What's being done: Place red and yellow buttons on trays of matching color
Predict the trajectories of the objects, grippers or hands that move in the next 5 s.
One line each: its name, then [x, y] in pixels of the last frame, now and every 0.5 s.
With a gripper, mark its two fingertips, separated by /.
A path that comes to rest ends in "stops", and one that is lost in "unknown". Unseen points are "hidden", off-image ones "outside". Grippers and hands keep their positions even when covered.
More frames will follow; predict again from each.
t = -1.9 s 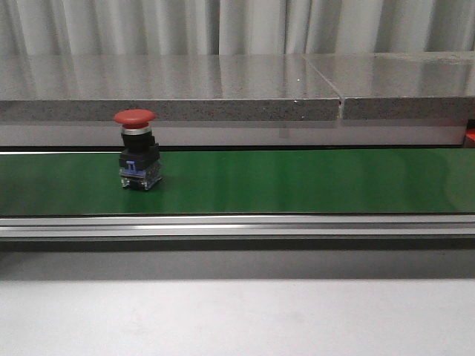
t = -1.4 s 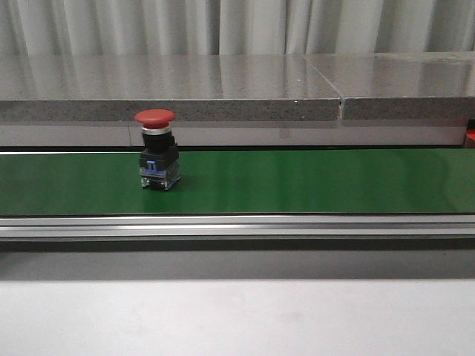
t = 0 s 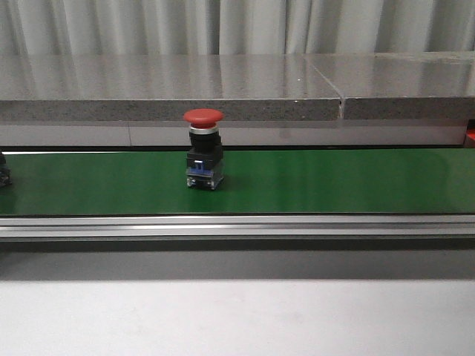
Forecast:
red push button: [204, 149] [222, 149] [237, 149] [256, 148] [263, 144] hidden hidden hidden hidden hidden hidden
yellow push button: [1, 163] [9, 156] [17, 152] [31, 151] [52, 151] [71, 151] [90, 151] [109, 151] [127, 151] [144, 151] [162, 151]
robot's right gripper: outside [281, 33]/[329, 23] [243, 97]/[283, 87] [239, 118]/[276, 109] [245, 130]/[268, 124] [320, 47]/[346, 47] outside outside outside outside outside

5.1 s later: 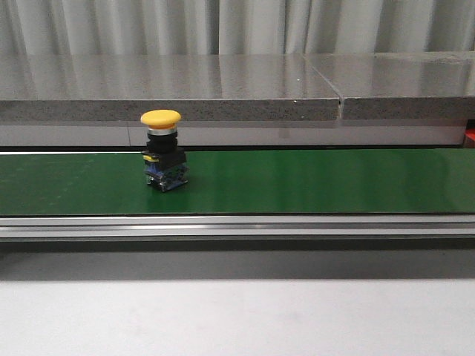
yellow push button: [164, 151] [184, 151] [203, 150] [224, 150] [245, 150] [264, 150] [281, 149] [297, 149] [313, 128] [362, 68] [430, 30]
robot's right gripper: outside outside outside outside outside [415, 51]/[462, 52] [334, 93]/[371, 88] [289, 124]/[322, 119] [294, 122]/[315, 119] [346, 38]/[376, 41] outside

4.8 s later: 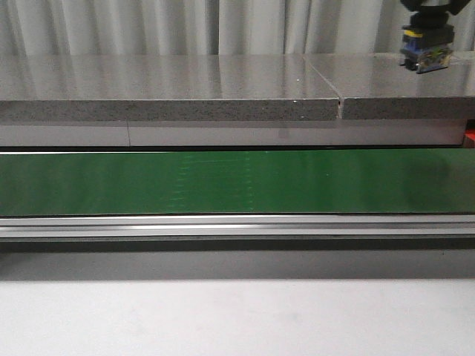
robot's right gripper: outside/[450, 1] outside outside outside outside outside outside outside outside outside outside

